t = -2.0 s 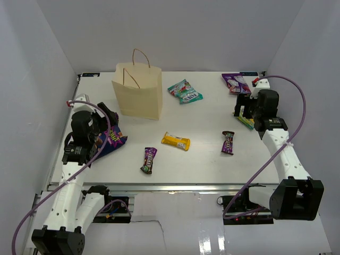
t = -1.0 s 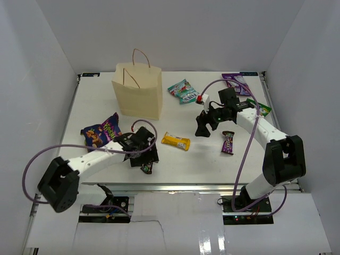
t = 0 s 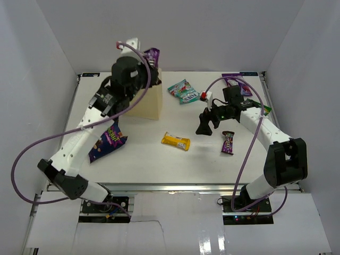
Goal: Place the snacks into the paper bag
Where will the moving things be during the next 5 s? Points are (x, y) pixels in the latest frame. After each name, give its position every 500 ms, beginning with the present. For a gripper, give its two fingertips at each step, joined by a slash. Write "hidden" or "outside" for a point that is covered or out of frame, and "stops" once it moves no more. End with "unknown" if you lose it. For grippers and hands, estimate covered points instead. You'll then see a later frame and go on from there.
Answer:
yellow snack bar: (176, 141) (176, 141) (176, 141) (176, 141) (174, 132) (155, 79) hidden hidden hidden hidden hidden
large dark blue snack bag: (104, 138) (104, 138) (104, 138) (104, 138) (104, 138) (104, 138) (104, 138) (104, 138) (103, 139) (104, 121) (98, 96)
robot's left gripper: (154, 73)/(157, 72) (147, 67)/(149, 66) (136, 69)/(149, 64) (121, 82)/(136, 77) (111, 127)/(124, 119) (112, 145)/(124, 136) (109, 143)/(123, 134) (109, 131)/(121, 128) (111, 130)/(111, 130) (99, 114)/(99, 114) (91, 86)/(91, 86)
robot's right gripper: (196, 133)/(201, 121) (193, 132)/(199, 120) (180, 135)/(185, 123) (175, 143)/(179, 131) (175, 140)/(176, 139) (155, 66)/(157, 63) (141, 76)/(146, 69) (173, 80)/(182, 67) (191, 111)/(198, 100) (198, 110)/(206, 100) (204, 109)/(212, 99)

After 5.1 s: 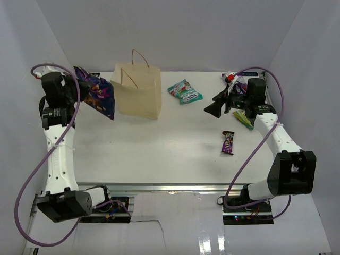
beige paper bag: (138, 91) (138, 91) (143, 92) (156, 94) stops
large dark blue snack bag: (97, 93) (101, 53) (124, 45) (123, 43) (146, 48) (151, 66) hidden hidden hidden hidden hidden
purple-brown M&M's packet: (228, 143) (228, 143) (228, 143) (228, 143) (228, 143) (228, 143) (228, 143) (227, 144) (224, 151) (217, 134) (185, 56)
robot's left gripper: (90, 82)/(90, 82) (84, 21)/(84, 21) (120, 31)/(120, 31) (119, 29)/(119, 29) (141, 33)/(141, 33) (149, 54)/(149, 54) (147, 56)/(149, 53) (135, 56)/(143, 51) (103, 115)/(117, 106) (110, 131)/(123, 121) (116, 131)/(129, 123)
robot's right gripper: (204, 109)/(212, 99) (207, 108)/(215, 99) (210, 110)/(218, 101) (209, 112)/(218, 103) (209, 112)/(218, 103) (210, 112)/(218, 104) (210, 113)/(218, 105) (212, 112)/(224, 106) (223, 145)/(234, 144) (219, 136)/(220, 136) (187, 39)/(187, 39)

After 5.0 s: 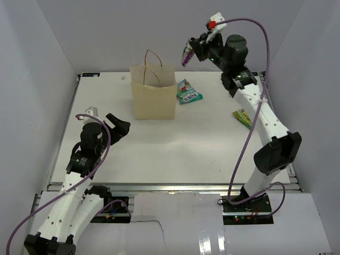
purple-brown M&M's packet: (188, 54) (164, 78) (168, 85) (168, 85) (168, 85) (168, 85) (168, 85) (168, 85) hidden hidden hidden
green-yellow Fox's candy bag: (252, 113) (252, 113) (252, 113) (249, 113) (242, 111) (223, 85) (183, 61) (158, 71) (159, 85) stops
robot's left gripper: (116, 131)/(128, 123) (118, 135)/(131, 127) (123, 134)/(135, 127) (128, 134)/(140, 127) (129, 135)/(140, 128) (130, 136)/(141, 129) (129, 135)/(141, 128) (129, 134)/(140, 128) (130, 134)/(141, 128) (130, 135)/(142, 129) (133, 135)/(143, 128)
robot's right gripper: (191, 42)/(192, 41) (160, 64)/(173, 57) (229, 80)/(246, 79) (250, 112)/(264, 120) (247, 110)/(249, 111) (232, 97)/(233, 97) (181, 45)/(181, 45) (161, 74)/(166, 62) (195, 61)/(206, 51) (191, 88)/(202, 86) (189, 92)/(199, 90)

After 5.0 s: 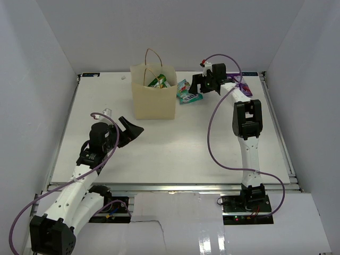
teal Fox's candy bag: (185, 92) (187, 93) (196, 119) (192, 136) (184, 140) (166, 102) (154, 50) (151, 52) (148, 59) (149, 72) (146, 84)
robot's left gripper: (132, 135)/(143, 129) (139, 131)/(148, 124) (154, 138)/(163, 131) (174, 146)/(184, 138) (180, 141)/(182, 139) (160, 98)/(163, 98) (151, 50)/(154, 51) (151, 51)/(153, 54) (147, 55)/(150, 60) (148, 54)/(151, 62) (144, 44)/(151, 56)
robot's right gripper: (189, 92)/(200, 89) (193, 97)/(196, 96) (208, 115)/(209, 115) (202, 139)/(202, 139) (191, 143)/(191, 143) (205, 121)/(210, 111) (210, 120)/(216, 111) (215, 118)/(223, 109) (215, 118)/(222, 110) (215, 119)/(222, 110) (216, 114)/(226, 108)

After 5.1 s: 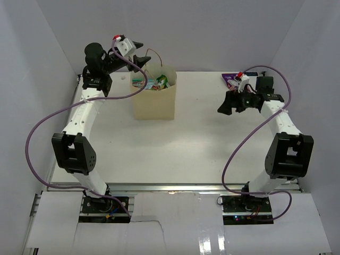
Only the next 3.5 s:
purple candy bag: (236, 84) (236, 84) (232, 84) (218, 84) (181, 55) (155, 70) (150, 84) (150, 84)
robot's left gripper: (143, 44)/(151, 57) (118, 88)/(134, 96) (126, 119)/(135, 114) (143, 129)/(150, 120) (143, 129)/(150, 122) (140, 130)/(148, 124) (136, 129)/(146, 124) (122, 121)/(137, 121)
robot's right gripper: (218, 110)/(229, 106) (232, 79)/(247, 79) (229, 87)/(235, 84) (225, 97)/(226, 97) (185, 56)/(186, 55) (154, 64)/(155, 61) (180, 67)/(190, 56) (231, 108)/(248, 103)

